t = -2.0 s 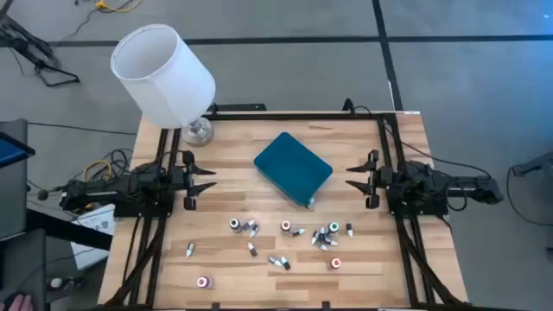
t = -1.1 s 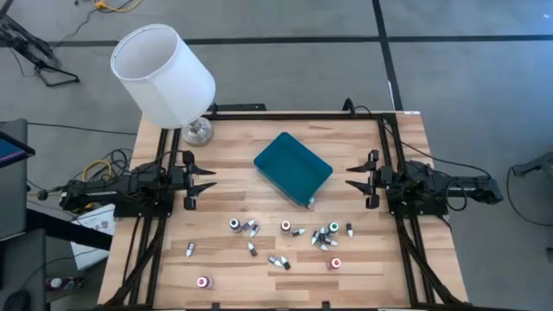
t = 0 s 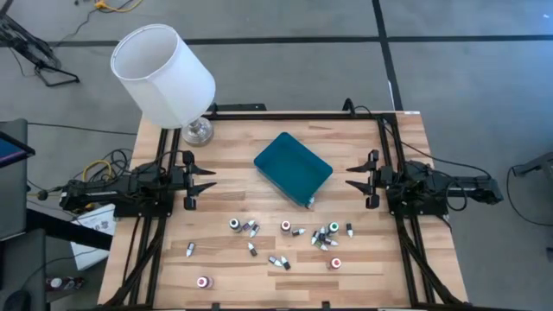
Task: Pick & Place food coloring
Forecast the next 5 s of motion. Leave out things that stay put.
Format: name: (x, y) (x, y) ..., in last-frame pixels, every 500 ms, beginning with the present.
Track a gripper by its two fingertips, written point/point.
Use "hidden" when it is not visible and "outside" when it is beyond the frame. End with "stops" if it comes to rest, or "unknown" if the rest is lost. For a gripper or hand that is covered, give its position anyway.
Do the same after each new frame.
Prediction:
robot's right gripper: (346, 181)/(346, 170) (346, 181)/(346, 170) (346, 181)/(346, 170) (346, 181)/(346, 170) (346, 180)/(346, 170) (349, 197)/(346, 187) (351, 219)/(346, 209) (344, 228)/(340, 218) (335, 230)/(332, 220) (333, 230)/(330, 222) (332, 227)/(331, 225)

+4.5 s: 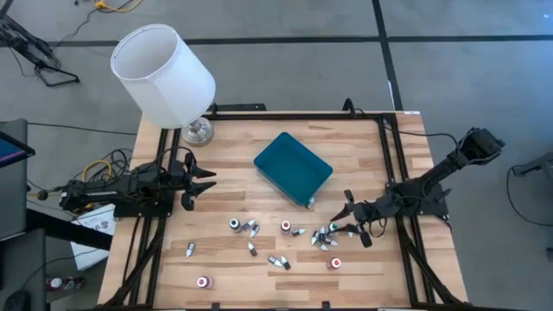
green food coloring bottle: (333, 229) (332, 229) (332, 229) (332, 229) (325, 225) (311, 186) (306, 154) (301, 142) (294, 141) (286, 139) (285, 139)
robot's left gripper: (217, 175)/(217, 183) (217, 175)/(217, 183) (217, 175)/(217, 183) (217, 175)/(217, 183) (217, 175)/(217, 183) (216, 174)/(217, 182) (211, 165)/(213, 174) (203, 158)/(206, 167) stops
robot's right gripper: (333, 230)/(330, 222) (332, 227)/(331, 225) (332, 227)/(331, 225) (332, 227)/(331, 225) (324, 223)/(323, 220) (309, 189)/(309, 186) (309, 145)/(310, 143) (291, 130)/(291, 128) (284, 128)/(284, 126) stops

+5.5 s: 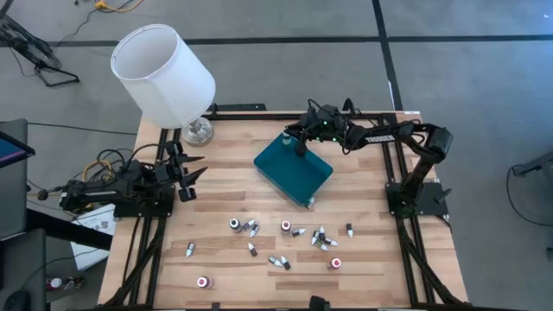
robot's left gripper: (205, 158)/(208, 167) (204, 157)/(207, 166) (204, 158)/(207, 167) (204, 157)/(207, 166) (204, 157)/(207, 167) (204, 157)/(207, 167) (205, 158)/(207, 167) (212, 182)/(210, 191) (221, 189)/(219, 199) (234, 203)/(232, 212) (243, 217)/(242, 226)
robot's right gripper: (284, 130)/(285, 128) (285, 133)/(286, 131) (282, 133)/(283, 131) (282, 134)/(283, 132) (282, 135)/(283, 133) (281, 137)/(284, 131) (280, 136)/(283, 127) (293, 156)/(294, 145) (309, 168)/(310, 156) (311, 179)/(311, 167) (313, 190)/(313, 178)

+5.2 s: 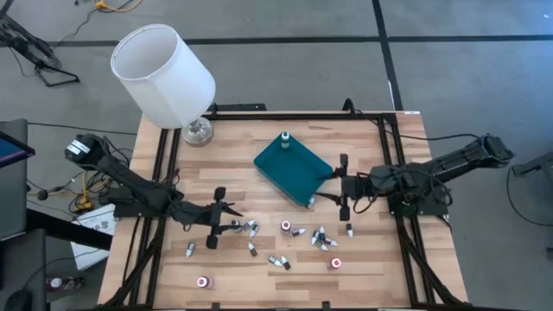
dark food coloring bottle: (236, 225) (236, 225) (236, 225) (237, 224) (238, 222) (244, 214) (257, 186) (273, 162) (281, 150) (278, 146) (278, 147)
robot's left gripper: (244, 217)/(242, 226) (241, 217)/(240, 226) (240, 218)/(239, 224) (240, 220)/(240, 223) (240, 220)/(240, 223) (244, 212)/(244, 215) (258, 179)/(259, 182) (275, 155)/(276, 157) (284, 139)/(285, 141) stops

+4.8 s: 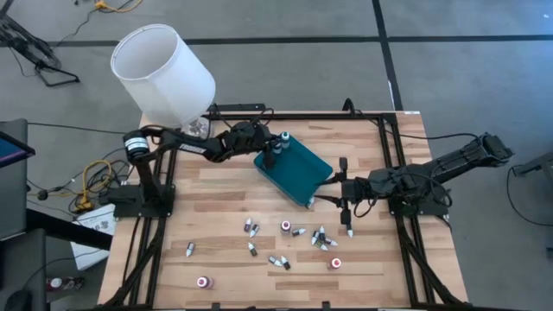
robot's left gripper: (281, 138)/(282, 140) (281, 136)/(282, 139) (280, 133)/(283, 139) (274, 137)/(276, 143) (260, 173)/(259, 180) (243, 186)/(242, 193) (241, 192)/(240, 200) stops
robot's right gripper: (314, 195)/(314, 186) (314, 195)/(314, 185) (314, 195)/(314, 186) (315, 196)/(314, 186) (320, 211)/(319, 202) (341, 251)/(337, 242) (338, 260)/(334, 251) (337, 266)/(332, 258) (336, 268)/(332, 260) stops

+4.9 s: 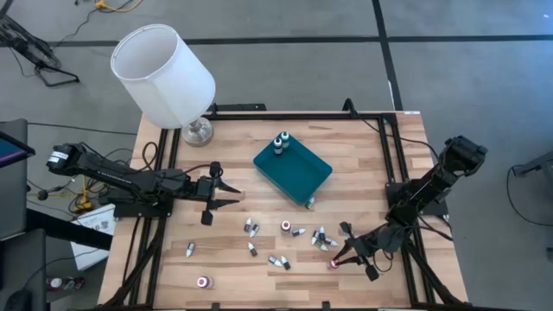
red food coloring bottle: (333, 264) (331, 263) (324, 240) (316, 202) (308, 163) (298, 149) stops
robot's left gripper: (241, 193)/(240, 201) (241, 193)/(240, 201) (241, 193)/(240, 201) (241, 190)/(240, 198) (241, 184)/(241, 192) (241, 179)/(241, 187) (241, 174)/(242, 182) stops
robot's right gripper: (335, 265)/(333, 262) (333, 262)/(331, 260) (326, 238)/(326, 235) (318, 185)/(318, 182) (311, 153)/(312, 151) (296, 141)/(297, 139) stops

